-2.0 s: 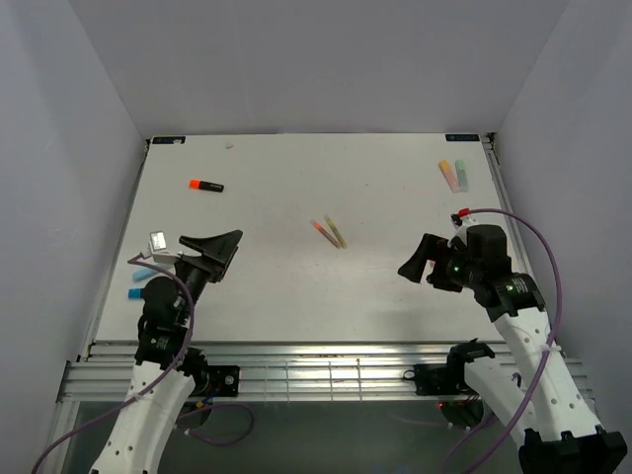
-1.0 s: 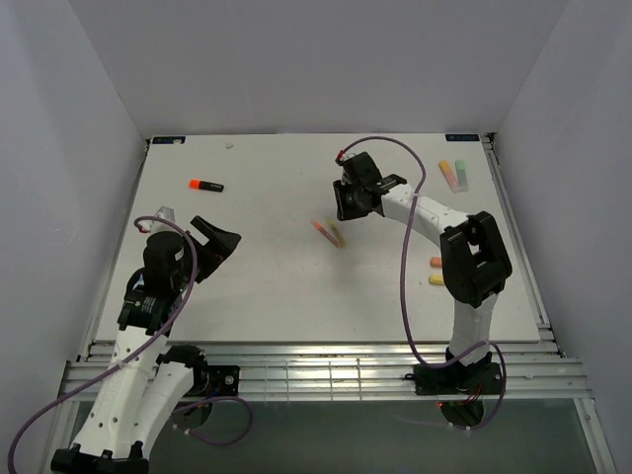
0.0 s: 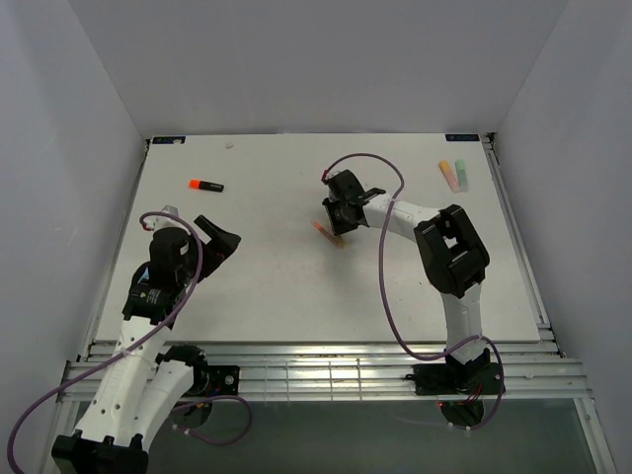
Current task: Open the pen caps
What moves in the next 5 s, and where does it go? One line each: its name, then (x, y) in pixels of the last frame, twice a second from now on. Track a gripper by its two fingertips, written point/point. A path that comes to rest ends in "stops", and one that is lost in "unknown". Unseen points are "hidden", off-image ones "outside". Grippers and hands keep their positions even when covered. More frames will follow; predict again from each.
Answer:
thin yellow highlighter pen: (337, 233) (336, 234) (329, 257) (323, 278) (318, 279) (314, 279) (309, 278) (306, 277) (302, 271) (298, 268) (291, 317)
translucent yellow pen cap: (329, 221) hidden hidden (311, 258) (307, 260) (303, 261) (300, 260) (297, 260) (295, 254) (294, 249) hidden
robot's left gripper: (216, 256)/(237, 237) (237, 255)/(254, 242) (274, 252)/(283, 242) (300, 251)/(306, 246) (299, 255)/(304, 251) (300, 258)/(305, 253) (301, 258)/(305, 255) (301, 256)/(301, 256) (299, 249)/(299, 249) (297, 246)/(297, 246) (277, 205)/(277, 205)
robot's right gripper: (335, 231)/(339, 230) (339, 229)/(340, 229) (336, 244)/(337, 244) (320, 276)/(320, 276) (317, 278)/(317, 278) (312, 277)/(312, 277) (305, 275)/(305, 275) (300, 275)/(301, 275) (303, 269)/(304, 268) (295, 269)/(296, 269) (290, 313)/(290, 313)

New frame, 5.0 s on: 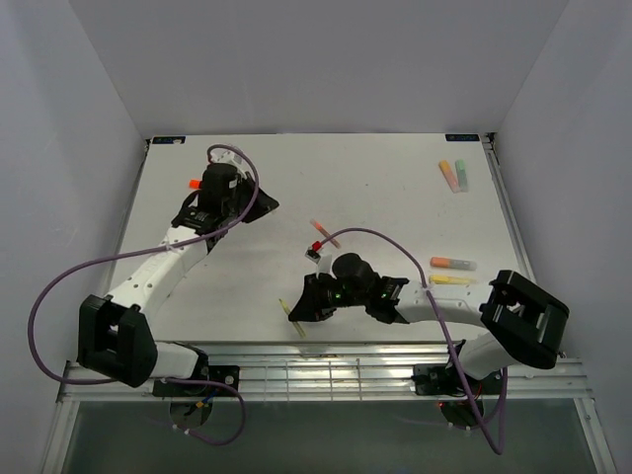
thin yellow highlighter pen: (291, 317) (298, 291) (299, 274) (295, 272) stops
translucent yellow pen cap: hidden (283, 226) (288, 241) stops
robot's left gripper: (277, 205)/(277, 205) (285, 222)/(285, 222) (289, 239)/(289, 239) (292, 239)/(292, 239) (291, 240)/(294, 240) (289, 241)/(296, 240) (288, 241)/(297, 239) (283, 239)/(296, 237) (252, 216)/(279, 209) (237, 199)/(261, 191) (247, 218)/(268, 211)
robot's right gripper: (290, 315)/(290, 315) (297, 289)/(298, 289) (298, 271)/(299, 271) (294, 270)/(295, 271) (290, 269)/(297, 270) (290, 268)/(298, 269) (290, 268)/(298, 269) (290, 262)/(303, 261) (319, 229)/(332, 227) (318, 215)/(327, 211) (315, 224)/(323, 219)

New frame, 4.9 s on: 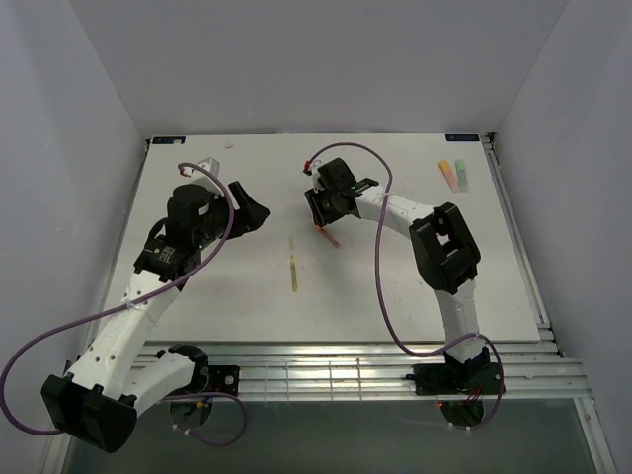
thin orange highlighter pen: (327, 235) (327, 235) (325, 234) (336, 242) (319, 276) (315, 282) (316, 277) (314, 280) (312, 291) (312, 283) (313, 281)
translucent orange pen cap: (315, 224) (315, 224) (317, 223) (330, 226) (313, 257) (311, 259) (313, 255) (313, 257) (314, 268) (312, 260) (313, 259)
robot's left gripper: (246, 216)/(267, 210) (251, 224)/(270, 218) (256, 235)/(273, 229) (289, 266)/(300, 262) (312, 277)/(318, 277) (321, 282)/(325, 281) (326, 285)/(326, 285) (325, 282)/(325, 282) (321, 302)/(321, 302) (321, 291)/(321, 291) (322, 289)/(322, 289)
robot's right gripper: (315, 223)/(323, 218) (315, 227)/(320, 224) (314, 221)/(315, 221) (329, 218)/(329, 218) (312, 249)/(312, 249) (311, 254)/(311, 254) (316, 249)/(316, 249) (316, 243)/(316, 243) (335, 199)/(335, 199) (311, 236)/(317, 234) (304, 256)/(308, 255)

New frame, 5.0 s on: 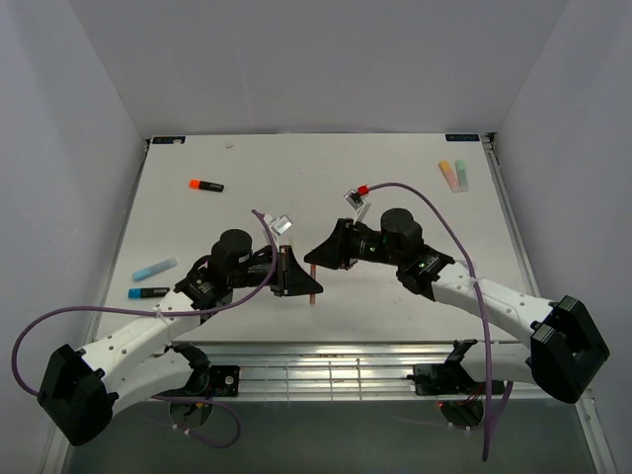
thin orange highlighter pen: (313, 280) (312, 277) (313, 266) (311, 260) (307, 290) (308, 278) (307, 270) stops
translucent orange pen cap: (313, 259) (312, 256) (315, 245) (314, 223) (342, 177) (341, 202) (345, 222) (354, 228) (355, 230) stops
robot's left gripper: (322, 289)/(322, 289) (321, 286)/(321, 286) (321, 272)/(321, 272) (320, 263)/(320, 263) (314, 299)/(314, 299) (313, 279)/(313, 279) (308, 276)/(308, 276) (301, 280)/(301, 280) (302, 278)/(303, 278) (302, 275)/(308, 274) (296, 276)/(310, 274)
robot's right gripper: (304, 257)/(308, 256) (303, 252)/(304, 252) (308, 238)/(309, 238) (307, 228)/(308, 228) (338, 170)/(339, 171) (336, 204)/(339, 205) (340, 222)/(342, 222) (352, 224)/(354, 225) (351, 228)/(354, 228) (351, 231)/(353, 232) (349, 233)/(352, 234)

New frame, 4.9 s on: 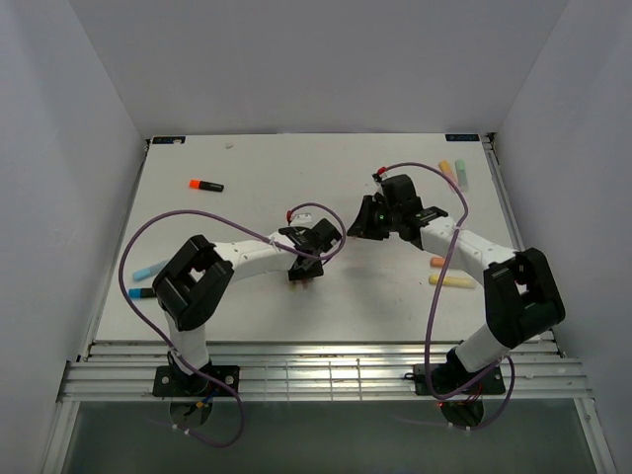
thin yellow highlighter pen: (292, 273) (275, 273) (257, 273) (244, 272) (244, 272) (258, 275) (265, 275) (267, 275) (270, 274) (266, 274) (265, 274)
translucent yellow pen cap: hidden hidden (291, 244) (291, 244) (291, 244) (291, 244) (291, 244) hidden hidden (233, 247) (235, 247)
translucent orange pen cap: (354, 235) (343, 228) (316, 224) (315, 226) (312, 226) (303, 232) (305, 241) (296, 244) stops
robot's left gripper: (298, 275)/(311, 273) (291, 249)/(310, 246) (246, 260)/(246, 260) (233, 278)/(233, 278) (239, 271)/(239, 271) (244, 272)/(244, 272) (254, 273)/(254, 273) (261, 276)/(261, 276) (254, 267)/(254, 267) (218, 233)/(218, 233) (232, 242)/(232, 242)
robot's right gripper: (349, 233)/(352, 233) (342, 223)/(344, 224) (309, 225)/(311, 225) (310, 225)/(313, 225) (306, 226)/(309, 226) (298, 231)/(301, 231) (301, 242)/(305, 242) (300, 243)/(306, 243) (304, 244)/(311, 244) (315, 242)/(321, 242) (322, 243)/(327, 243)

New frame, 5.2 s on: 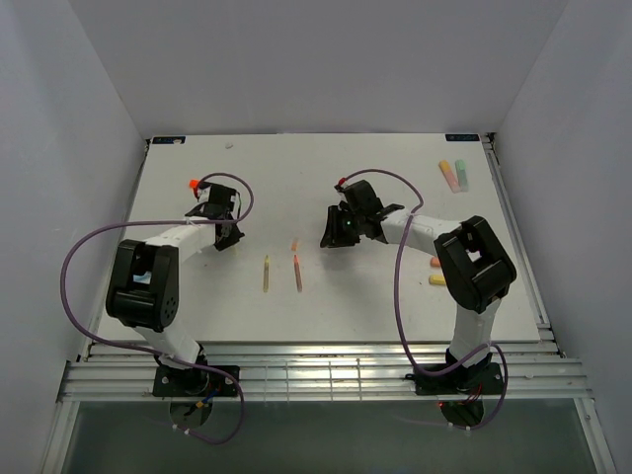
translucent yellow pen cap: (236, 247) (254, 247) (263, 251) (265, 253) (269, 251) stops
robot's left gripper: (233, 243)/(233, 243) (249, 221)/(249, 221) (251, 247)/(251, 247) (263, 254)/(263, 254) (260, 253)/(260, 253) (239, 223)/(248, 219) (205, 171)/(213, 164) (193, 188)/(201, 180) (196, 189)/(206, 177) (200, 185)/(206, 179) (208, 190)/(214, 186)

